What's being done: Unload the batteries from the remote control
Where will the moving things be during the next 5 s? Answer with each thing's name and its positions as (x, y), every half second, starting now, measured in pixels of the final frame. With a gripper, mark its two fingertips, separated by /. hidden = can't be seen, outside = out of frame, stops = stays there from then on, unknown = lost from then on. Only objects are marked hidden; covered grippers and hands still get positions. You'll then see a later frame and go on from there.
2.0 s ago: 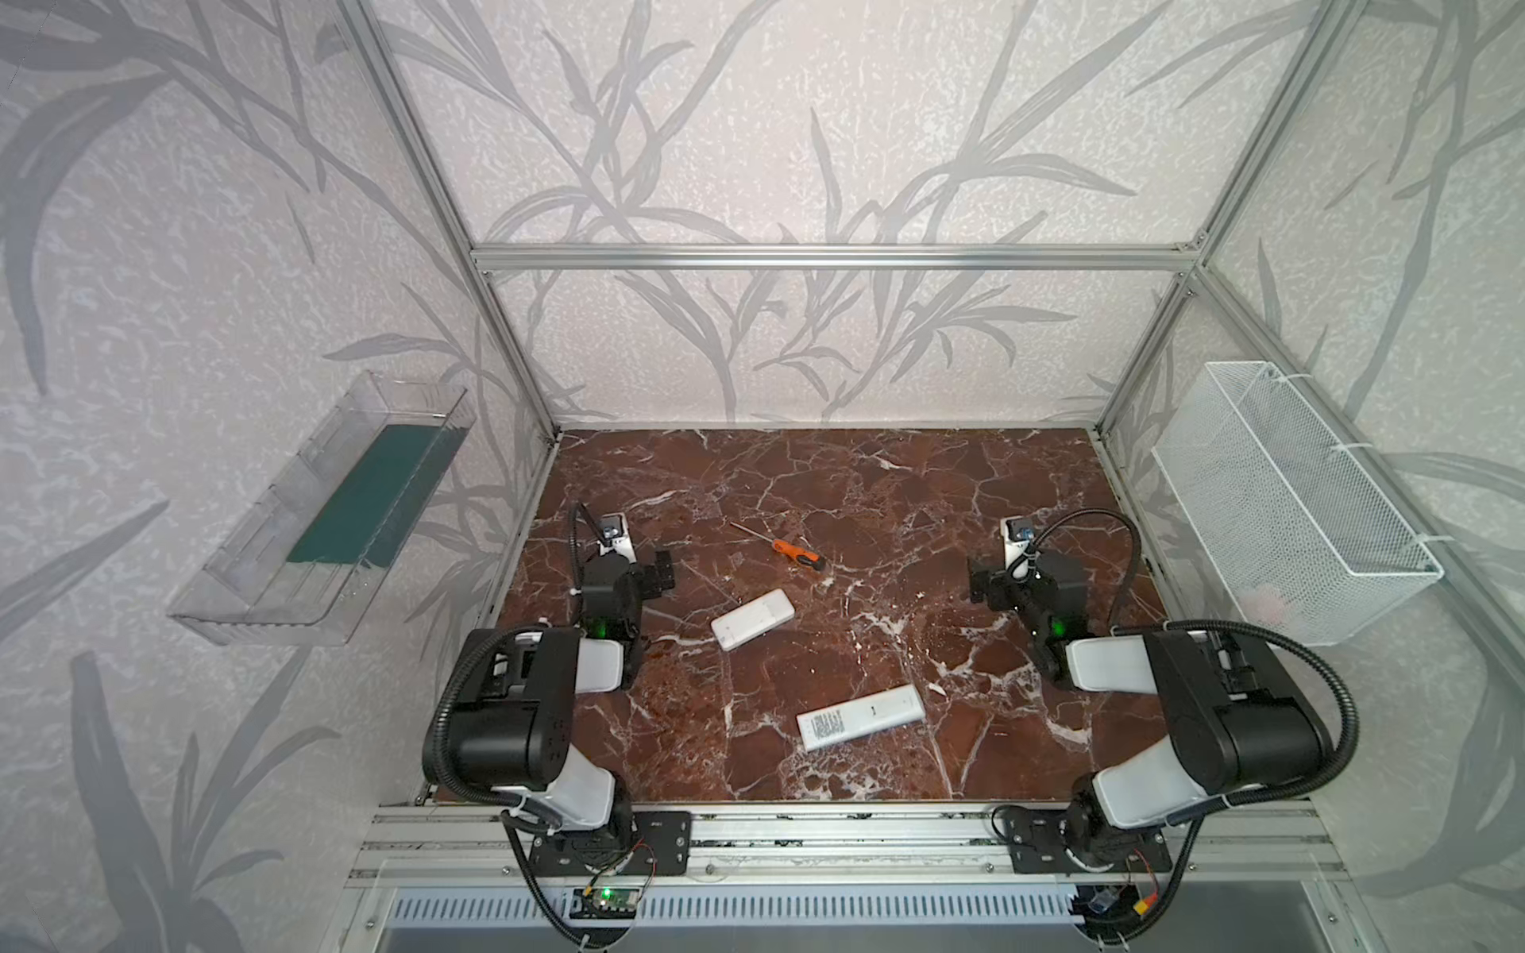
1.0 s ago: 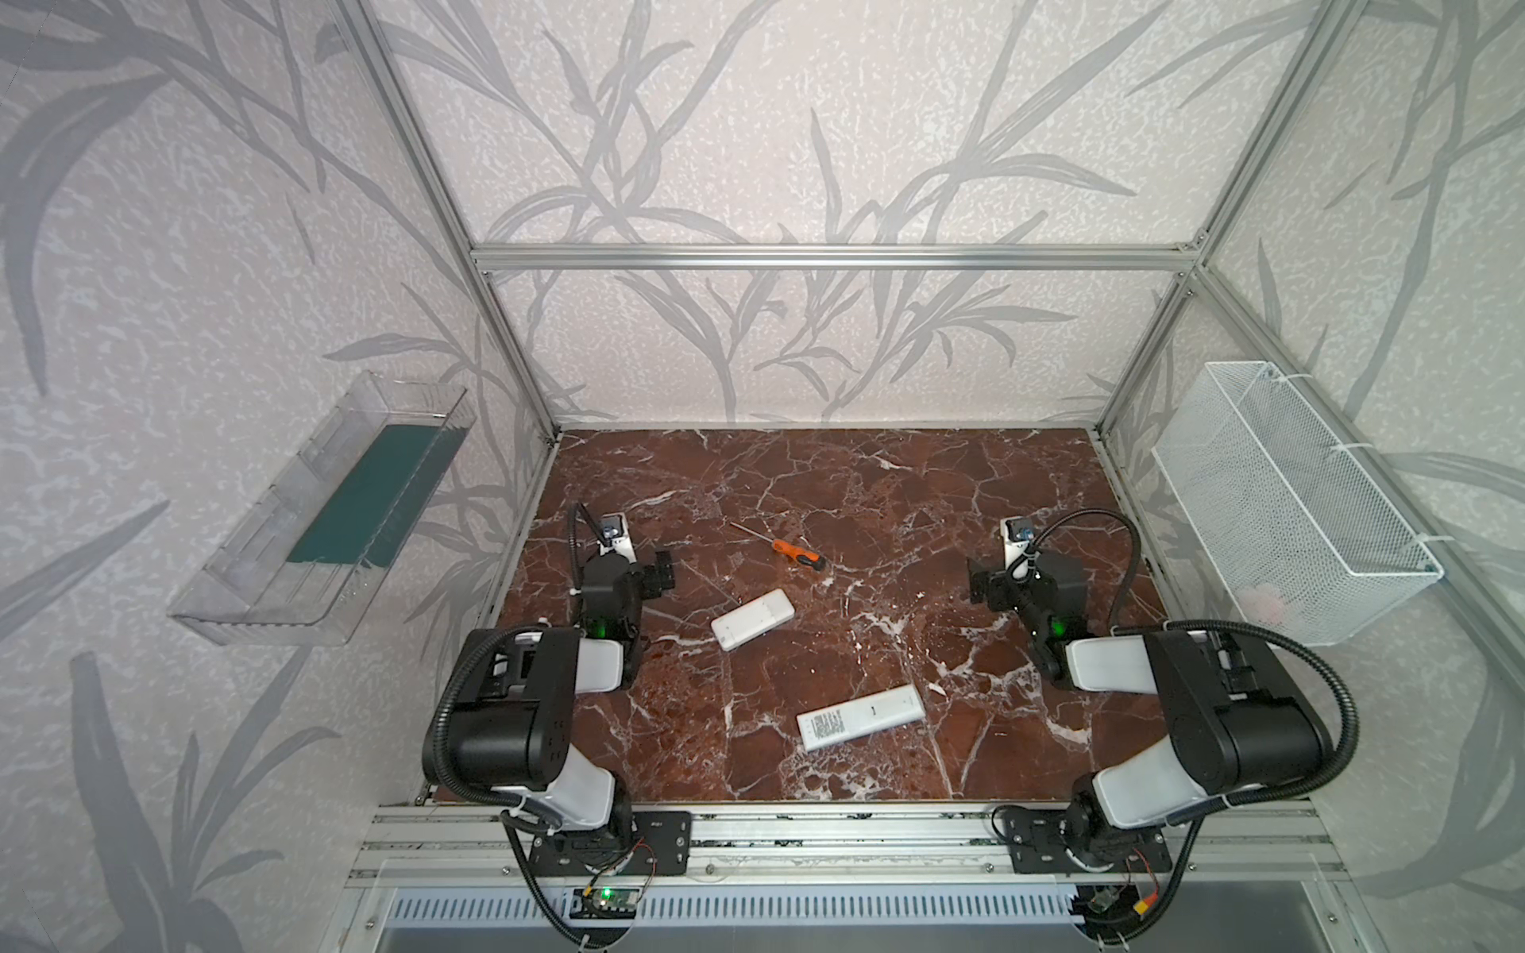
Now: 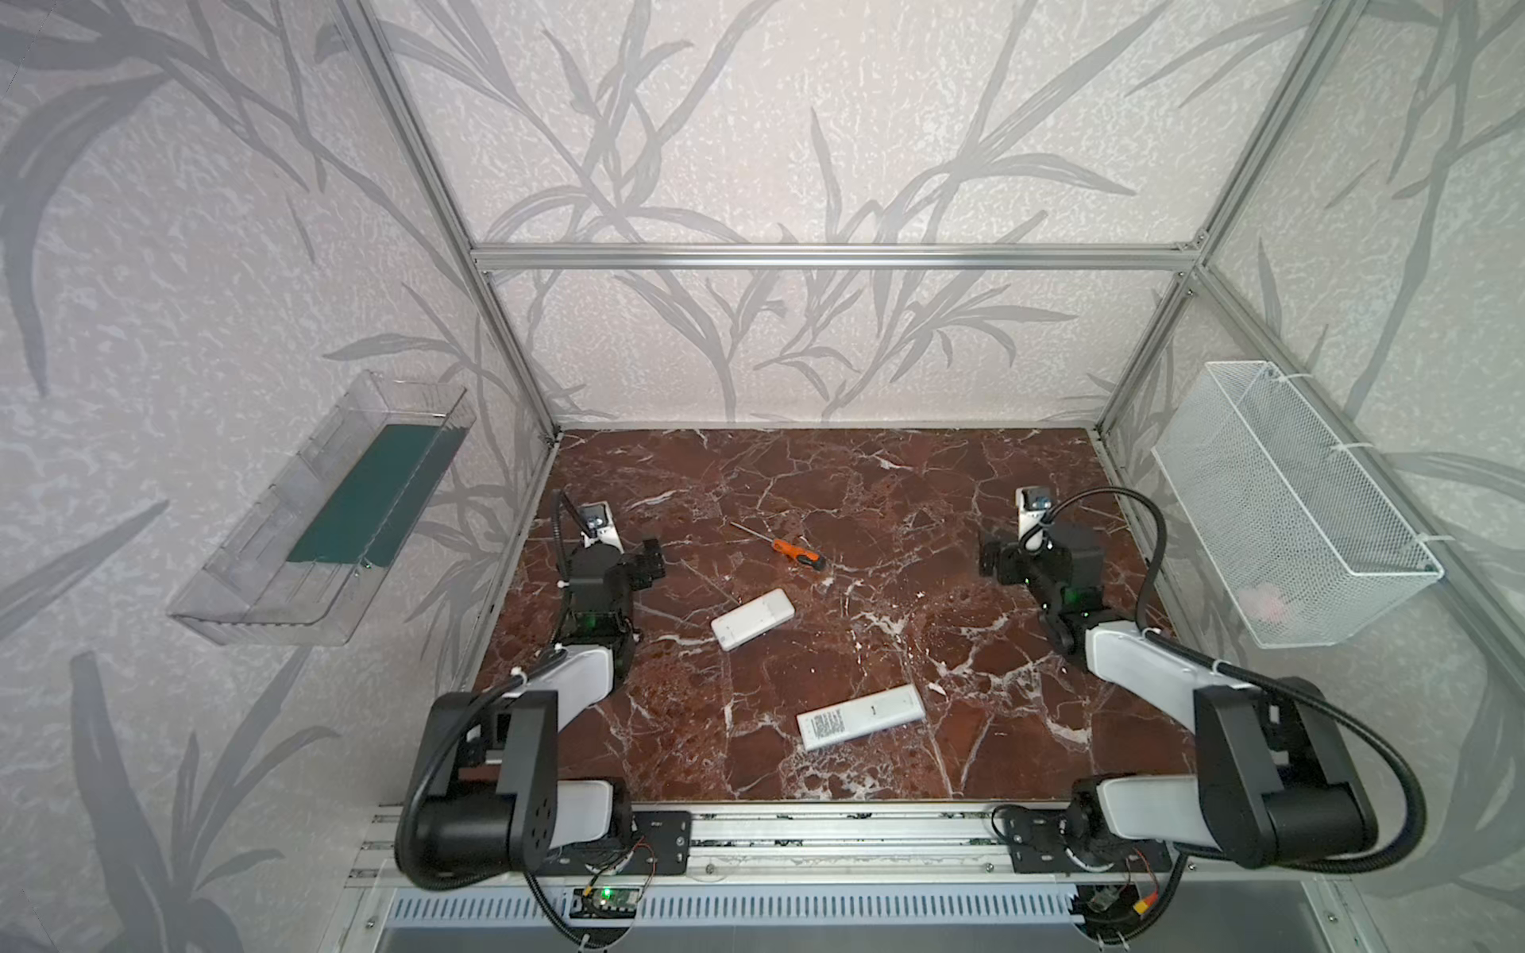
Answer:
white remote control: (860, 717) (860, 717) (860, 717) (860, 717) (860, 717) (860, 717) (858, 717) (855, 717) (852, 701) (851, 686) (848, 673)
robot's left gripper: (581, 545)/(641, 532) (588, 524)/(645, 498) (692, 612)/(742, 601) (711, 638)/(761, 625) (739, 654)/(790, 642) (766, 740)/(818, 721) (784, 744)/(836, 725) (800, 738)/(851, 717) (804, 711)/(853, 694) (815, 699)/(843, 688) (834, 671)/(843, 668)
robot's right gripper: (982, 531)/(1042, 526) (943, 553)/(992, 560) (903, 713)/(950, 705) (891, 741)/(942, 739) (883, 698)/(933, 692) (884, 716)/(931, 709) (881, 721)/(927, 718) stops

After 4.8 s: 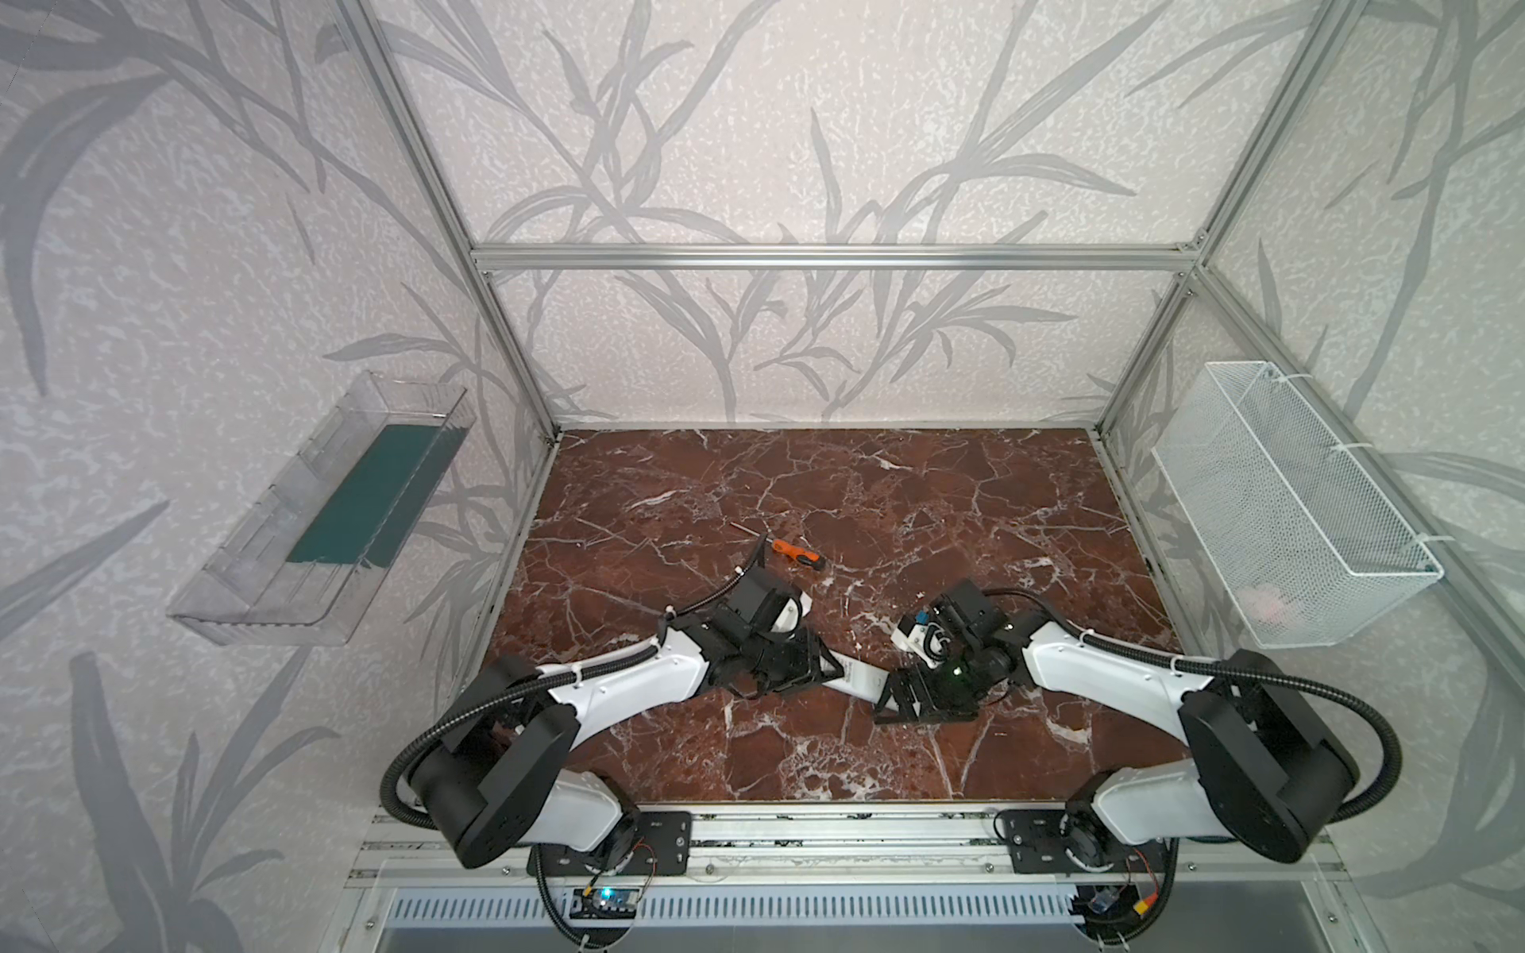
white remote control: (851, 677) (844, 667) (836, 660) (829, 660) (813, 653) (814, 651) (815, 650) (815, 650) (812, 645) stops
white battery cover: (879, 689) (875, 682) (870, 677) (865, 672) (848, 662) (850, 661) (851, 659) (850, 657) (848, 652) stops
robot's left gripper: (826, 680)/(843, 673) (835, 666)/(842, 663) (811, 659)/(817, 657) (804, 659)/(811, 656) (791, 655)/(798, 653) stops
robot's right gripper: (874, 721)/(918, 721) (881, 715)/(926, 714) (882, 672)/(931, 674) (875, 675)/(924, 681) (871, 673)/(919, 680) (856, 670)/(902, 678) (838, 656)/(879, 665) (831, 656)/(870, 666) (832, 651)/(866, 660) stops

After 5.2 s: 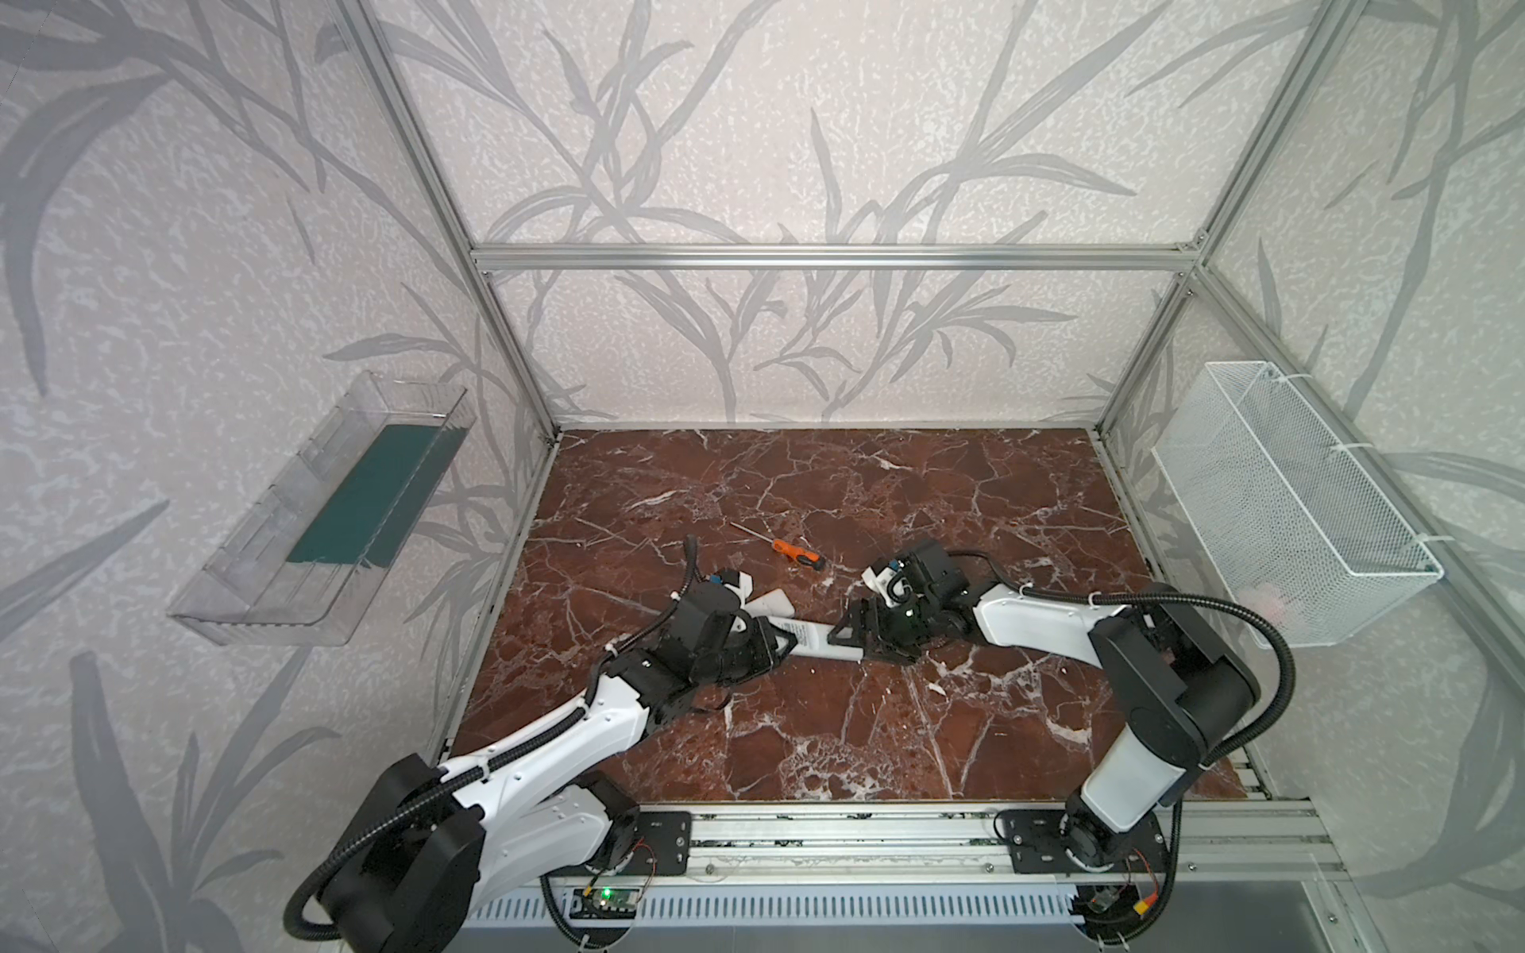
white remote control: (808, 639) (808, 639) (810, 643) (813, 645) (817, 643) (815, 644) (813, 646) (813, 646) (818, 645) (834, 644) (846, 646)
white battery cover: (843, 643) (843, 643) (848, 650) hidden hidden hidden hidden (896, 658) (920, 658) stops
robot's left gripper: (790, 646)/(796, 643) (791, 645)/(798, 643) (792, 648)/(799, 645) (794, 649)/(801, 646) (799, 647)/(806, 644) (797, 648)/(804, 646) (795, 649)/(801, 646) (795, 649)/(801, 646) (801, 646)/(808, 644) (814, 645)/(822, 641) (813, 658)/(825, 653)
robot's right gripper: (829, 641)/(862, 655) (829, 638)/(877, 631) (841, 645)/(891, 633) (904, 644)/(959, 640) (866, 649)/(913, 646) (836, 649)/(884, 635) (861, 643)/(902, 627) (866, 645)/(900, 632) (867, 643)/(907, 633) (886, 647)/(930, 640) (888, 652)/(932, 646)

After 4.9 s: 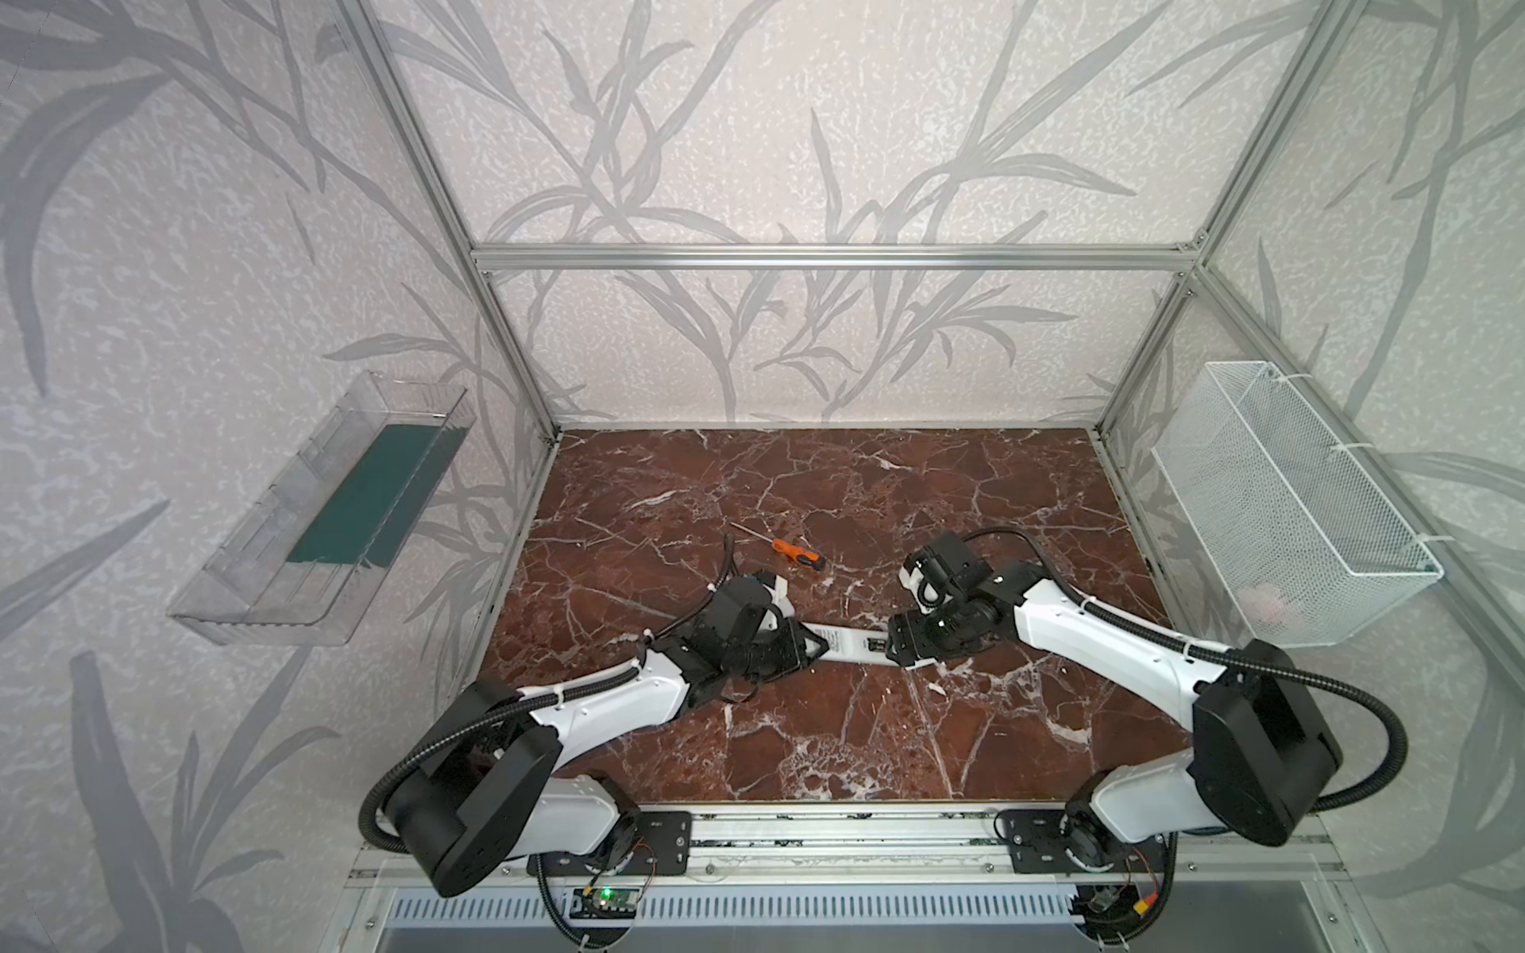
orange-handled screwdriver: (784, 548) (784, 548) (784, 548) (784, 548) (784, 548) (784, 548) (784, 548) (784, 548) (784, 549) (811, 528) (829, 528)
robot's left gripper: (816, 652)/(827, 647) (805, 667)/(823, 658) (791, 672)/(821, 657) (784, 669)/(817, 653) (774, 659)/(808, 646) (753, 641)/(785, 625) (730, 616)/(756, 592) (729, 619)/(752, 592) (730, 606)/(752, 578) (724, 567)/(745, 541) (745, 511)/(759, 490)
robot's right gripper: (888, 653)/(932, 647) (890, 654)/(934, 649) (889, 654)/(934, 649) (887, 653)/(932, 647) (886, 648)/(931, 641) (854, 613)/(895, 600) (801, 576)/(831, 550) (796, 574)/(820, 547) (802, 567)/(811, 556) (808, 566)/(819, 560) (842, 571)/(846, 578)

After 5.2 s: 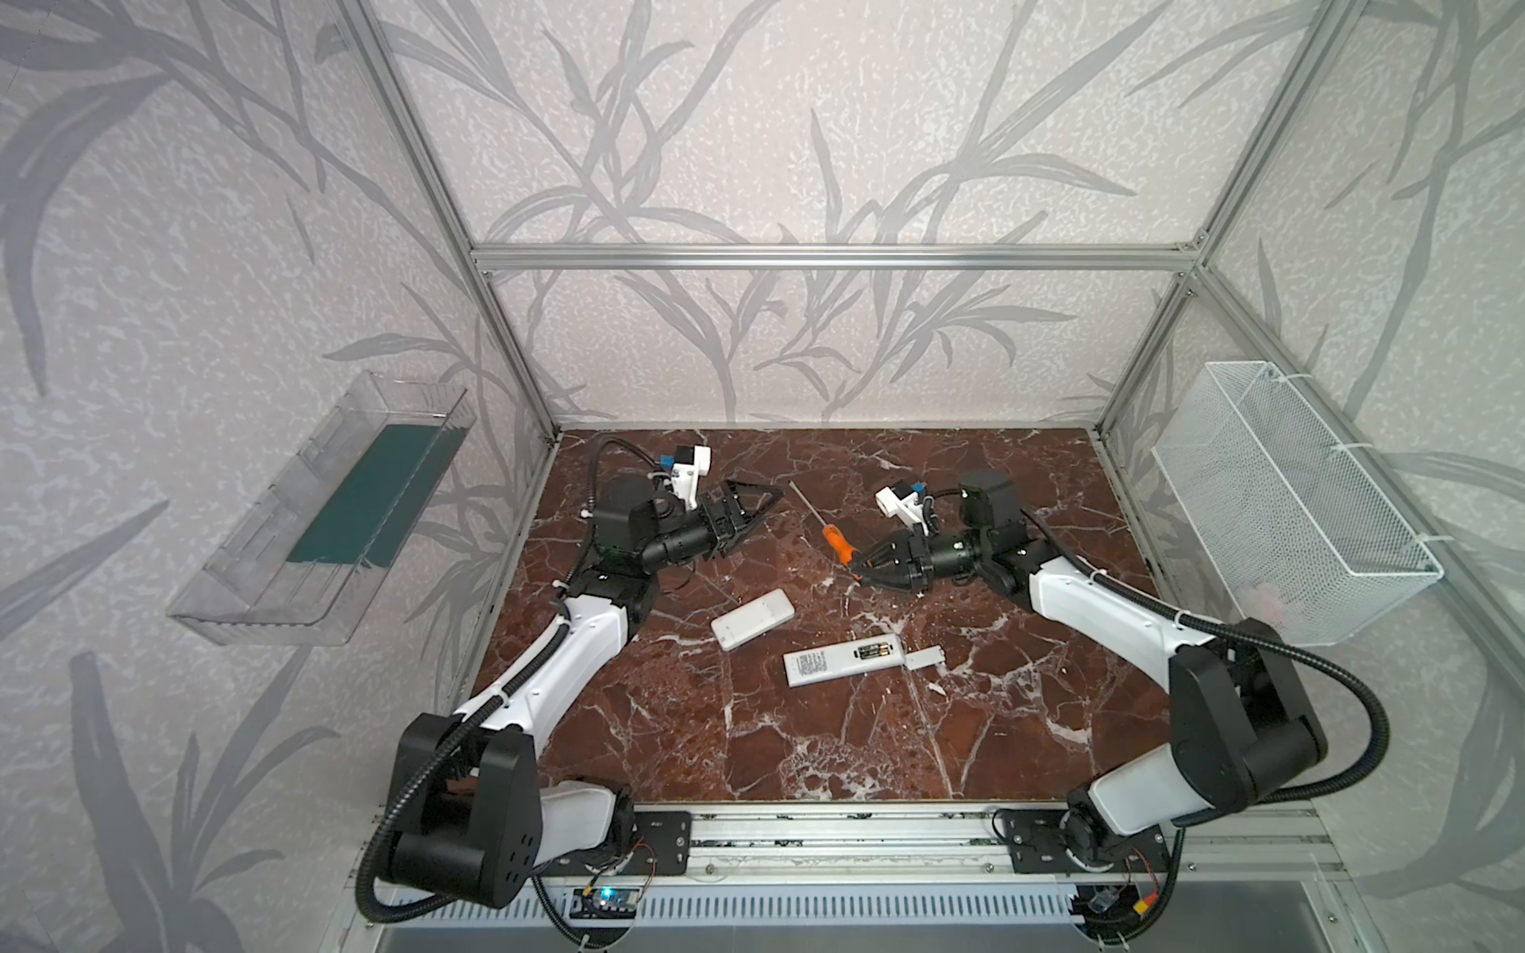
robot's left gripper: (762, 515)/(779, 491) (795, 507)/(809, 488) (800, 486)/(805, 476) (805, 479)/(806, 478) (806, 490)/(806, 489) (801, 502)/(802, 501) stops
robot's right gripper: (849, 568)/(852, 576) (852, 565)/(851, 574) (851, 568)/(851, 576) (851, 571)/(849, 579) (854, 566)/(857, 582) (871, 546)/(893, 549) (847, 553)/(872, 547) (838, 542)/(858, 541) (840, 536)/(858, 537) (838, 543)/(854, 544) (837, 547)/(849, 548)

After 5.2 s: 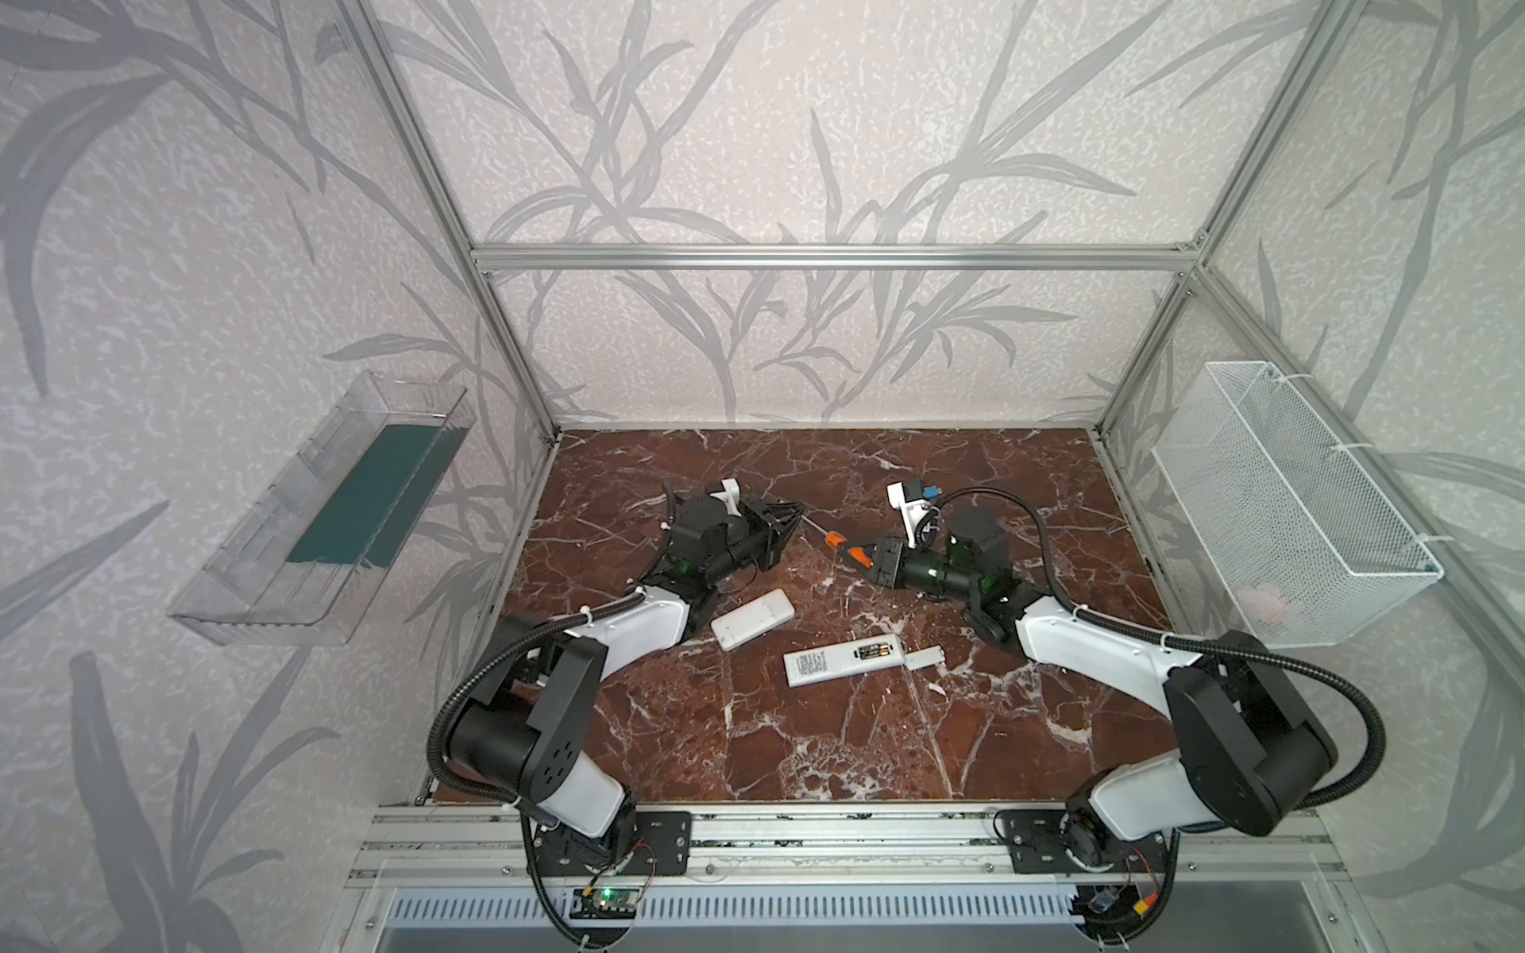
orange-handled screwdriver: (841, 546) (857, 547) (886, 553) (926, 565) (957, 578) (955, 591) (961, 615) (951, 631) (941, 629) stops
robot's left gripper: (803, 507)/(804, 506) (804, 526)/(807, 513) (785, 582)/(803, 553) (724, 592)/(766, 571) (709, 605)/(757, 589) (746, 600)/(794, 608) (773, 605)/(807, 650) (799, 629)/(813, 679) (815, 637)/(822, 682) (814, 646)/(820, 688) (805, 647)/(812, 684)
robot's right gripper: (838, 548)/(846, 549) (845, 555)/(854, 555) (900, 560)/(911, 563) (926, 573)/(940, 574) (961, 590)/(979, 590) (960, 597)/(977, 596) (968, 626)/(986, 625) (953, 638)/(969, 637) stops

